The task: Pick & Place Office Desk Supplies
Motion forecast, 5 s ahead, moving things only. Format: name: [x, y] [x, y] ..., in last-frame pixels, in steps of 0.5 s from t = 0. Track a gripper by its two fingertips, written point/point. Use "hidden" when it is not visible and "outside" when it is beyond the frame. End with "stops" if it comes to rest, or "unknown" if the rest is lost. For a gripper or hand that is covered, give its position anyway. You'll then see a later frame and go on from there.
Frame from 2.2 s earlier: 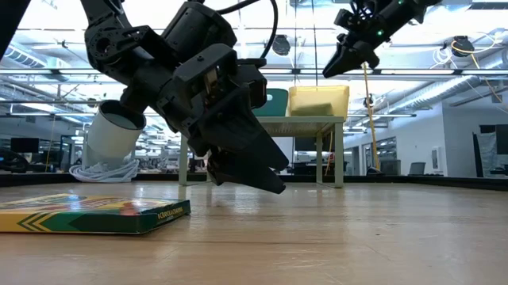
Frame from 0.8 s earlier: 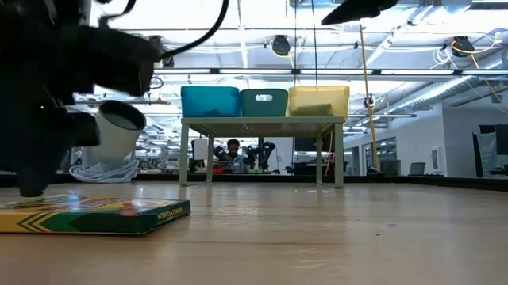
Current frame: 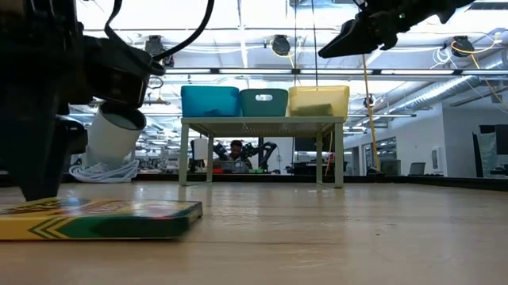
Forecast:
yellow and green crayon box: [87, 218] [97, 222] [112, 218] [195, 205] [267, 197] [267, 197] [267, 197] [268, 197] [273, 194] [272, 186] [272, 178]
robot's left gripper: [37, 213]/[19, 185] [52, 242]/outside [56, 240]/[6, 251] [135, 217]/[135, 217] [223, 163]/[223, 163] [221, 159]/[220, 158] [215, 208]/[204, 213] [232, 216]/[223, 229] [238, 211]/[230, 225] [244, 193]/[237, 210] [249, 163]/[242, 179]
robot's right gripper: [324, 55]/[321, 54] [324, 55]/[321, 54] [324, 55]/[321, 54] [324, 55]/[321, 54] [325, 57]/[323, 57] [339, 54]/[331, 62] [339, 104]/[329, 117] [320, 145]/[313, 160] [302, 170]/[295, 188] [310, 167]/[300, 188] [310, 168]/[301, 189]

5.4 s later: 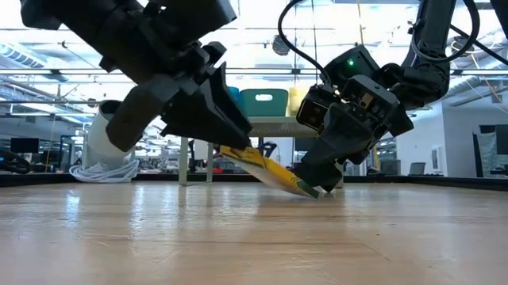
yellow and green crayon box: [271, 172] [273, 181] [275, 195] [275, 193] [276, 186] [282, 164] [276, 131] [275, 69] [285, 24] [288, 32] [300, 57]
robot's left gripper: [253, 129]/[250, 142] [260, 148]/[254, 160] [239, 205]/[227, 221] [264, 191]/[264, 192] [273, 159]/[273, 159] [277, 124]/[277, 124] [276, 86]/[276, 86] [268, 26]/[268, 26] outside outside [290, 34]/[290, 34]
robot's right gripper: [311, 169]/[301, 189] [311, 169]/[302, 190] [312, 169]/[302, 190] [311, 169]/[302, 190] [311, 169]/[301, 189] [311, 168]/[301, 189] [308, 158]/[299, 179] [314, 116]/[303, 139] [356, 41]/[339, 69] outside/[375, 6] outside

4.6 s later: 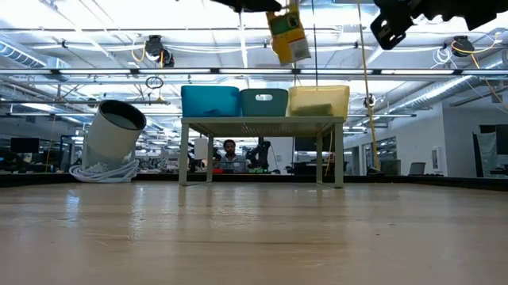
yellow and green crayon box: [288, 36] [302, 63] [307, 90] [310, 94] [311, 103] stops
robot's left gripper: [278, 5]/[278, 5] [294, 35]/[294, 35] [305, 63]/[306, 64] [306, 64]/[310, 64] [273, 25]/[285, 17] [177, 22]/[177, 4] [151, 69]/[146, 50] [147, 76]/[141, 61] [136, 104]/[138, 95] stops
robot's right gripper: outside/[377, 1] outside outside/[376, 0] outside outside outside [414, 3]/[395, 23] [408, 51]/[390, 68] [410, 69]/[392, 82] [410, 65]/[392, 77] [410, 64]/[392, 76]

